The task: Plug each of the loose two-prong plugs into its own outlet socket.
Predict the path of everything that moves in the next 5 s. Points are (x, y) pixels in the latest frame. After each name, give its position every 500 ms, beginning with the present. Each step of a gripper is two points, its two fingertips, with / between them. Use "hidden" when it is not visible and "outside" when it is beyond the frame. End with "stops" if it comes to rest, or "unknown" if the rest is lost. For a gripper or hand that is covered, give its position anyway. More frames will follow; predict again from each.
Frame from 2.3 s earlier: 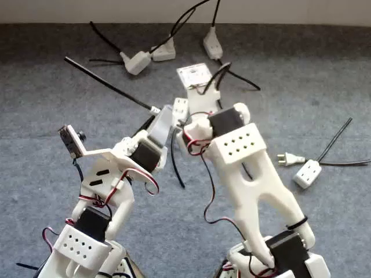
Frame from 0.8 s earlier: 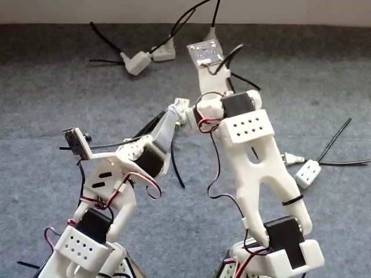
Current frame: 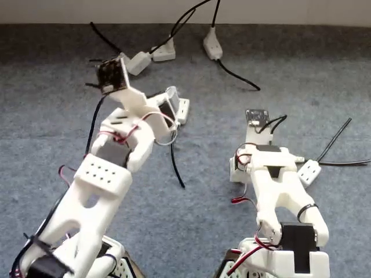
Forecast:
white two-prong plug with black cord: (160, 100) (176, 56) (177, 73) (179, 90) hidden hidden hidden (127, 85) (127, 89) (128, 92) (129, 99)
left gripper: (172, 89)/(163, 94) (183, 56)/(173, 56) (181, 75)/(175, 71) (179, 94)/(177, 86) (169, 96)/(166, 88) (153, 87)/(147, 82) (138, 78)/(128, 76) (134, 91)/(123, 89) (134, 100)/(123, 96) (134, 102)/(123, 99) (134, 109)/(123, 106)
right gripper: (246, 177)/(270, 175) (246, 177)/(270, 175) (246, 177)/(270, 175) (246, 177)/(270, 175) (246, 176)/(270, 175) (246, 176)/(270, 175) (246, 175)/(270, 174) (226, 138)/(251, 138) (182, 118)/(206, 116) (171, 116)/(196, 116) (174, 115)/(192, 115)

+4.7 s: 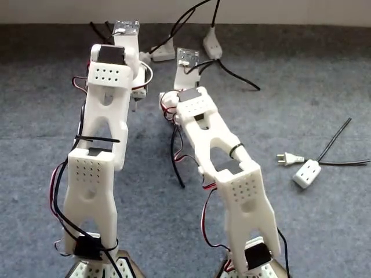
white two-prong plug with black cord: (129, 93) (126, 101) (104, 97) (85, 94) (81, 94) (91, 93) (102, 96) (101, 102) (120, 111) (138, 124) (137, 129)
white outlet socket with black cord: (180, 111) (179, 113) (157, 130) (137, 145) (127, 154) (135, 146) (143, 141) stops
left gripper: (134, 103)/(123, 100) (132, 111)/(121, 109) (110, 106)/(99, 106) (92, 103)/(81, 104) (88, 103)/(77, 104) (98, 102)/(87, 104) (110, 105)/(99, 107) (108, 111)/(97, 111) (125, 117)/(114, 113) (142, 128)/(133, 122) (141, 131)/(132, 126)
right gripper: (171, 116)/(195, 117) (172, 117)/(187, 116) (151, 135)/(165, 129) (131, 152)/(144, 142) (121, 162)/(134, 151) (129, 144)/(147, 133) (149, 119)/(173, 113) (184, 133)/(212, 129) (215, 160)/(244, 156) stops

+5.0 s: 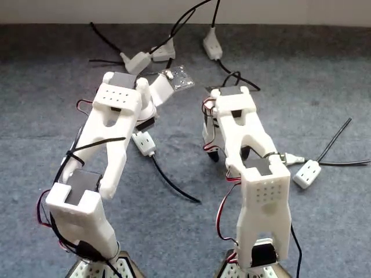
white two-prong plug with black cord: (137, 129) (139, 131) (140, 134) (138, 133) (126, 147) (126, 148) (126, 147) (126, 147) (125, 147) (118, 152) (102, 169)
white outlet socket with black cord: (144, 142) (144, 141) (146, 143) (144, 141) (133, 156) (133, 158) (133, 157) (133, 158) (133, 158) (129, 160) (117, 168)
left gripper: (141, 131)/(132, 126) (143, 134)/(133, 128) (144, 136)/(135, 130) (142, 135)/(133, 129) (132, 147)/(121, 142) (136, 143)/(118, 137) (131, 96)/(102, 86) outside outside outside (9, 166)/(0, 172)
right gripper: (215, 160)/(244, 157) (215, 160)/(244, 157) (215, 160)/(244, 157) (215, 160)/(244, 157) (215, 160)/(244, 157) (215, 160)/(244, 157) (215, 160)/(244, 157) (214, 161)/(242, 156) (190, 159)/(215, 147) (146, 164)/(168, 142) (126, 179)/(149, 157)

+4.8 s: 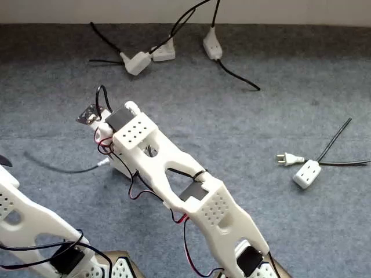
white two-prong plug with black cord: (109, 161) (92, 182) (90, 183) (89, 184) (89, 183) (87, 123) (106, 55) (123, 45) (137, 49) (152, 52) hidden
white outlet socket with black cord: (123, 163) (107, 175) (105, 177) (103, 178) (103, 177) (105, 127) (118, 69) (132, 59) (146, 61) (159, 63) (159, 63)
right gripper: (130, 175)/(152, 153) (120, 185)/(143, 162) (113, 185)/(138, 164) (107, 189)/(129, 171) (105, 186)/(117, 171) (102, 134)/(115, 124) (113, 67)/(124, 71) (127, 53)/(137, 62) (141, 52)/(150, 63) (155, 51)/(164, 64) (131, 33)/(147, 43)

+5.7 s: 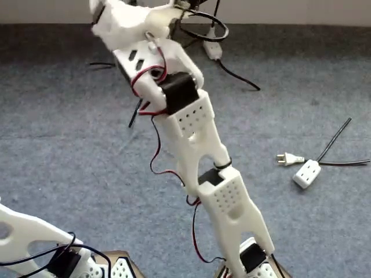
white outlet socket with black cord: (308, 174) (308, 174) (308, 174) (308, 174) (308, 174) (308, 174) (299, 170) (257, 149) (216, 128) (181, 115) (173, 129)
white two-prong plug with black cord: (292, 159) (292, 159) (292, 159) (292, 159) (292, 159) (292, 159) (291, 159) (289, 156) (287, 154) stops
left gripper: outside outside (61, 155)/(26, 159) (118, 165)/(89, 166) (131, 168)/(104, 168) (129, 166)/(103, 168) stops
right gripper: (98, 9)/(122, 14) (191, 5)/(216, 1) outside outside (331, 146)/(356, 160) (297, 163)/(325, 178) (288, 165)/(312, 179) (248, 145)/(269, 156) (207, 126)/(225, 133) (173, 114)/(188, 119) (165, 128)/(181, 133)

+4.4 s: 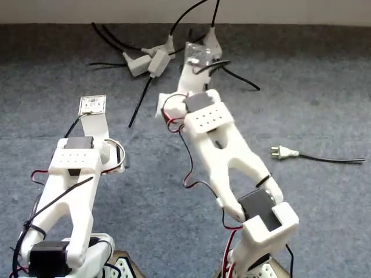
white outlet socket with black cord: (182, 112) (174, 130) (170, 127) stops
left gripper: (129, 166)/(103, 168) (127, 164)/(101, 168) (127, 164)/(102, 168) (127, 164)/(102, 168) (127, 164)/(102, 168) (131, 163)/(106, 167) (176, 141)/(149, 142) (248, 128)/(222, 121) (279, 161)/(265, 141) (283, 171)/(270, 152) (275, 160)/(267, 145)
right gripper: (174, 110)/(190, 115) (166, 129)/(182, 134) (163, 120)/(181, 127) (182, 96)/(208, 105) (278, 61)/(314, 76) (329, 141)/(355, 160) (341, 205)/(353, 228) (342, 241)/(348, 266) (326, 249)/(334, 273) (322, 250)/(330, 274) (322, 250)/(330, 274)

